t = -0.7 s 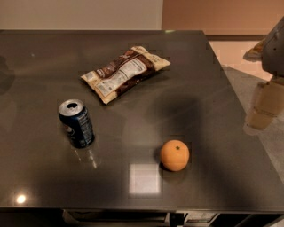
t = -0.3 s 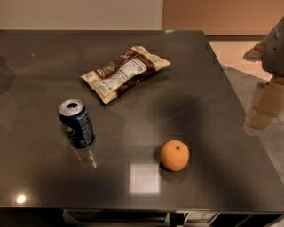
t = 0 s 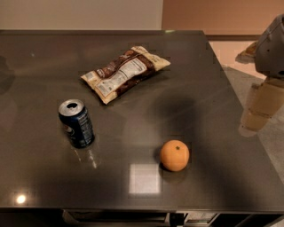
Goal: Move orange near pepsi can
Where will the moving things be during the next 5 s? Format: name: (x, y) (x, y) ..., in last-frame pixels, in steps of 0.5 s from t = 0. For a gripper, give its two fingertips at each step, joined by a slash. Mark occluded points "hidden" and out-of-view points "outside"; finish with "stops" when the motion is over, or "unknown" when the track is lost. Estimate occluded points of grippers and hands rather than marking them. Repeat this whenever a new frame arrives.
orange: (175, 156) (175, 156) (175, 156) (175, 156) (175, 156) (175, 156) (175, 156) (174, 154) (163, 147) (145, 142) (121, 143)
robot gripper with beige fingers: (236, 59)/(245, 134) (213, 65)/(226, 138) (195, 79)/(214, 153) (179, 97)/(205, 174) (163, 115)/(196, 195) (160, 119)/(193, 199) (162, 129)/(186, 189) (164, 139)/(178, 174) (154, 133)/(165, 164) (136, 129)/(146, 159) (113, 130)/(122, 160)

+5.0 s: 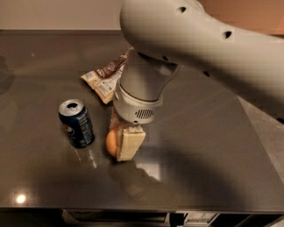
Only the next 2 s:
orange: (121, 143) (116, 140) (112, 137) (109, 135) (108, 135)
robot gripper with beige fingers: (113, 130)/(122, 160) (110, 128)/(117, 156) (106, 126)/(112, 153) (103, 119)/(110, 155) (102, 105)/(114, 168)

